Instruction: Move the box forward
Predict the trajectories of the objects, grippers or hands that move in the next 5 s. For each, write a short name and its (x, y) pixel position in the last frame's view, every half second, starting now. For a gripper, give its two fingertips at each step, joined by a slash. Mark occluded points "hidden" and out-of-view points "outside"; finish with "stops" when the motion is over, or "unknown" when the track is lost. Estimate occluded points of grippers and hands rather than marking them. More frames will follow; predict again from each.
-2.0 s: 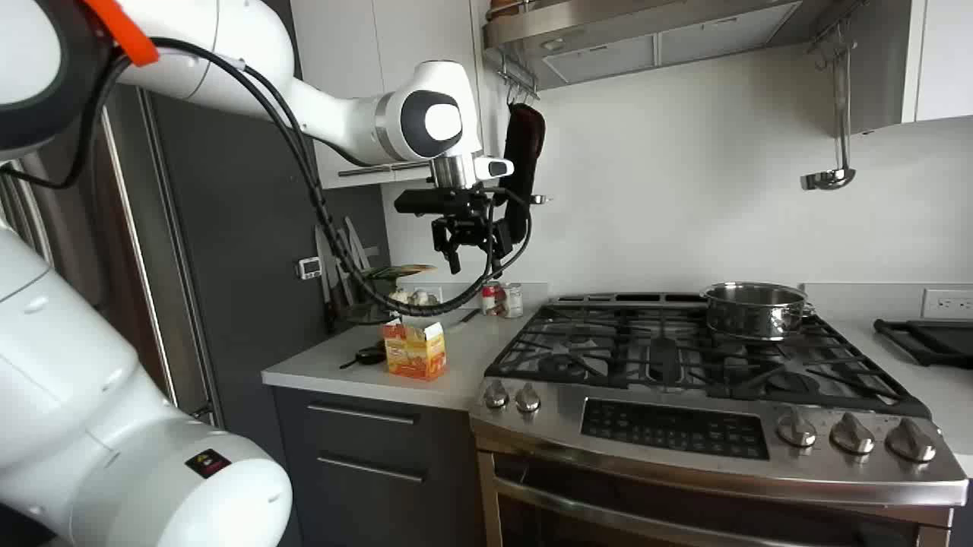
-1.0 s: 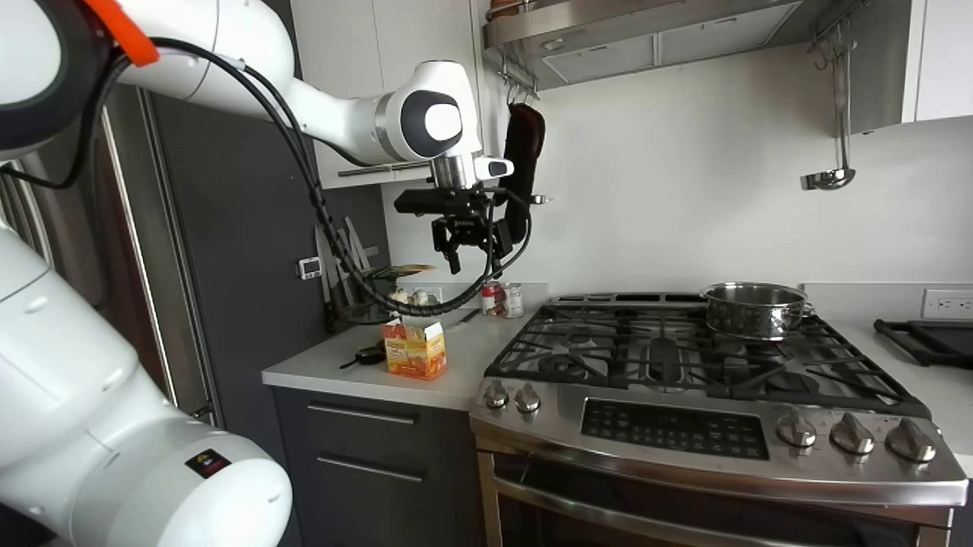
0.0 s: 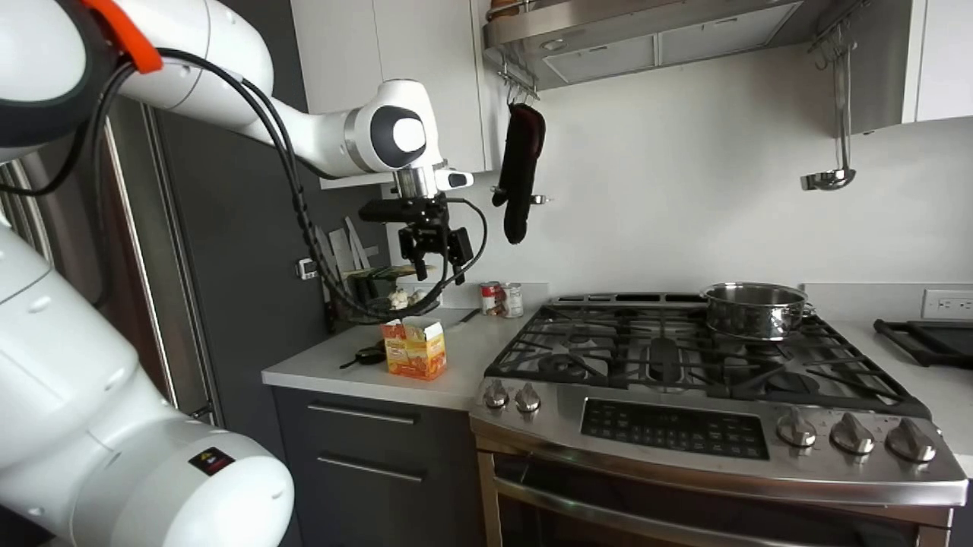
gripper: (463, 284)/(428, 281) (420, 299)/(391, 295) (423, 298)/(393, 293) (422, 298)/(392, 293) (419, 310)/(393, 303) (415, 321)/(391, 311) (417, 319)/(393, 310) (427, 325)/(404, 316) (431, 326)/(409, 316) (438, 328)/(424, 322) (438, 333)/(434, 331)

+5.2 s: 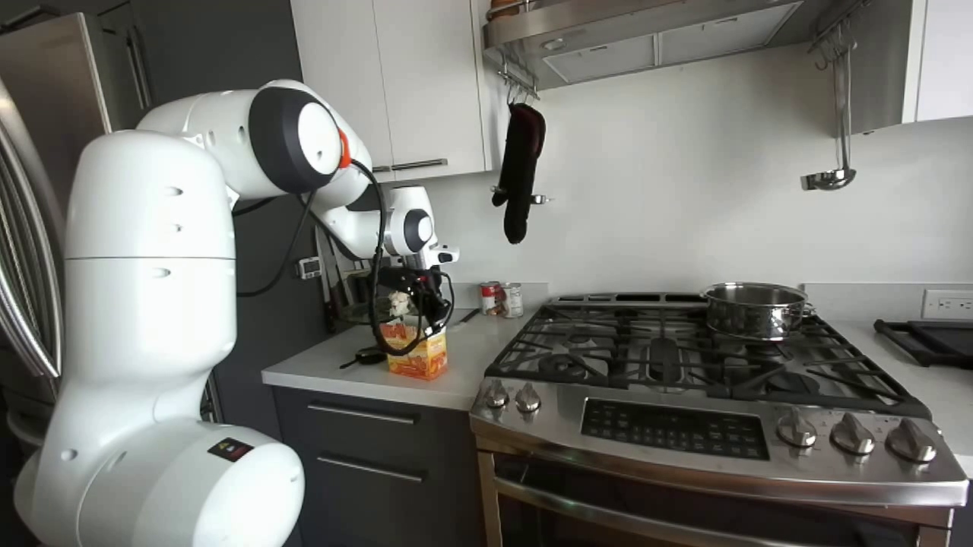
orange cardboard box: (417, 351) (429, 346) (447, 344) (455, 343) (464, 336) (476, 326) (483, 319) stops
gripper: (439, 333)/(438, 333) (445, 327)/(445, 327) (459, 328)/(459, 328) (463, 329)/(463, 328) (468, 321)/(468, 321) (474, 314)/(474, 313) (478, 307)/(479, 307) (478, 308)/(480, 301) (483, 307)/(487, 288) (481, 303)/(480, 283) (468, 306)/(457, 290)

